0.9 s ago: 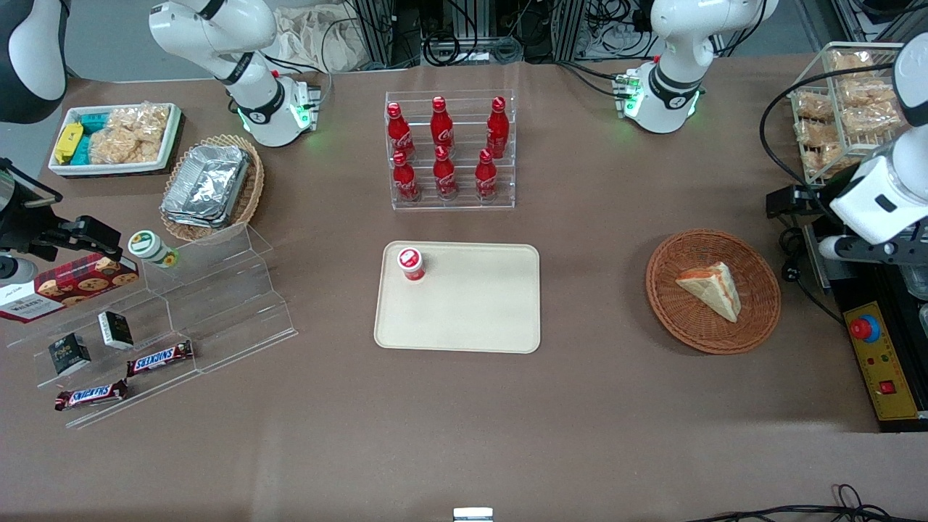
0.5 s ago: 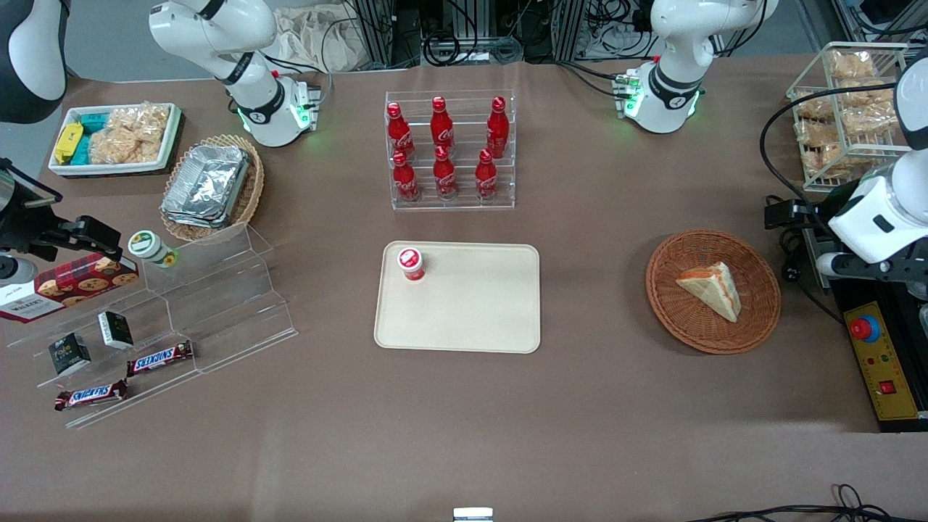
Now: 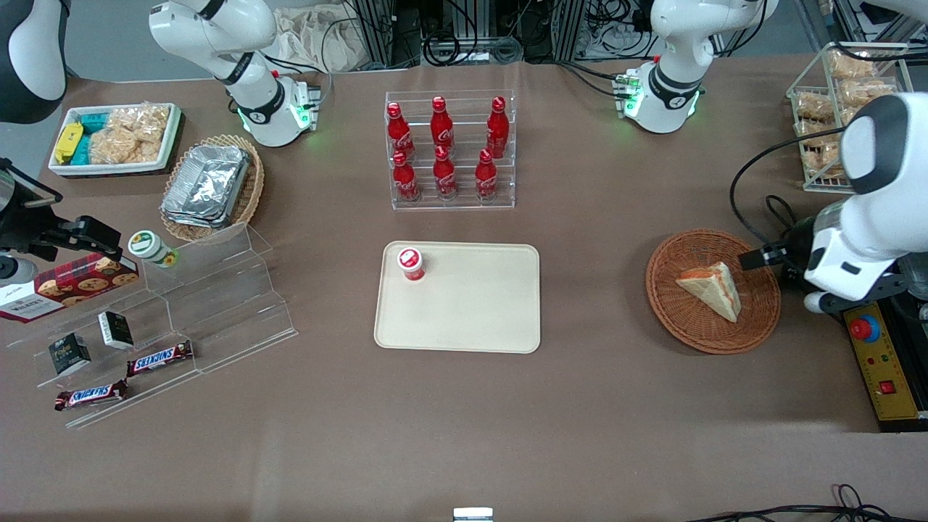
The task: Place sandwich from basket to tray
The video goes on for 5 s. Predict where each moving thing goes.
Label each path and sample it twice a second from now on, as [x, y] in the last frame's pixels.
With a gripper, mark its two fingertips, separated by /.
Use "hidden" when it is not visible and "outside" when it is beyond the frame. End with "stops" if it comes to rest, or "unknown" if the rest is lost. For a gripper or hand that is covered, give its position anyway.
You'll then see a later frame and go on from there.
triangular sandwich: [712, 289] [712, 289] [712, 289] [713, 291] [709, 288] [701, 279] [577, 296] hidden [506, 307] stops
gripper: [743, 268]/[790, 253] [720, 285]/[752, 260] [717, 289]/[743, 260] [714, 291]/[727, 269] [730, 290]/[740, 279] [719, 266]/[728, 260] [566, 280]/[576, 279] [506, 293]/[514, 292] [500, 301]/[523, 299] [543, 313]/[588, 299] [616, 299]/[664, 286]

